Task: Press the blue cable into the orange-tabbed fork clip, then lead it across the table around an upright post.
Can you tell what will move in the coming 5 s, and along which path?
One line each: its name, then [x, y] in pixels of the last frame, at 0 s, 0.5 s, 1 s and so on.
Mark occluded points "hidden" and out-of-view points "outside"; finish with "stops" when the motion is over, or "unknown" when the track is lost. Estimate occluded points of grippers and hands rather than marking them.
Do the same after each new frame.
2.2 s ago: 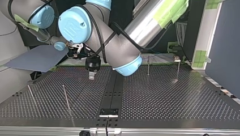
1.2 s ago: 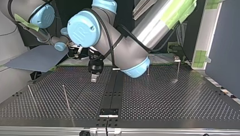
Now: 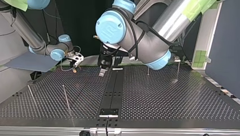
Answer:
blue cable: [124, 62] [122, 64] [119, 66] [117, 67] [113, 70] [111, 71] [112, 71] [113, 70] [114, 70] stops
robot's left gripper: [102, 72] [104, 72] [105, 72] [105, 72] [105, 72] [106, 72] [104, 71] [93, 74] [79, 74] [73, 66] [81, 72]
robot's right gripper: [77, 69] [73, 67] [66, 72] [56, 69] [44, 74] [37, 77] [42, 79] [46, 80] [47, 80] [52, 80] [51, 80]

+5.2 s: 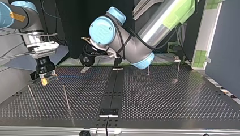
robot's left gripper: [82, 68] [80, 68] [78, 76] [82, 84] [84, 77] [85, 77] [83, 77] [83, 82] [83, 84] [85, 83] [86, 82]

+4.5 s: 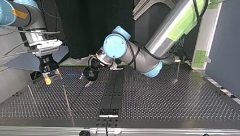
blue cable: [117, 70] [116, 70] [116, 71] [115, 76] [111, 82] [107, 87] [105, 89] [105, 88] [107, 85] [107, 82] [106, 82]
robot's left gripper: [85, 83] [86, 82] [89, 81] [92, 91] [87, 97] [84, 107] [83, 107] [84, 103] [86, 99] [85, 95] [86, 93]
robot's right gripper: [53, 79] [52, 79] [52, 79] [48, 84] [41, 89] [31, 89] [29, 89] [32, 90] [38, 90] [46, 85] [53, 82]

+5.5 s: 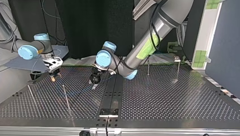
blue cable: [105, 82] [104, 82] [103, 84] [101, 85] stops
robot's left gripper: [92, 86] [97, 87] [99, 88] [101, 88] stops
robot's right gripper: [56, 78] [59, 73] [63, 69] [65, 65] [67, 61] [68, 59] [70, 57] [70, 56] [69, 54] [67, 56] [66, 56]

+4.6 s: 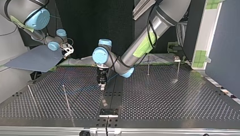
blue cable: [101, 85] [101, 84] [101, 84] [101, 84] [100, 84] [100, 82] [99, 80] [99, 78] [100, 81] [101, 83] [101, 84]
robot's left gripper: [101, 87] [102, 88] [101, 85] [104, 83] [103, 83] [104, 81] [96, 75] [99, 77] [107, 78] [106, 77] [105, 73]

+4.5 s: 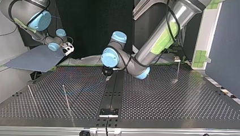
robot's left gripper: [106, 77] [105, 73] [99, 79] [76, 76] [65, 71] [66, 79] [68, 78] [73, 76] [77, 75] [86, 77] [90, 78]

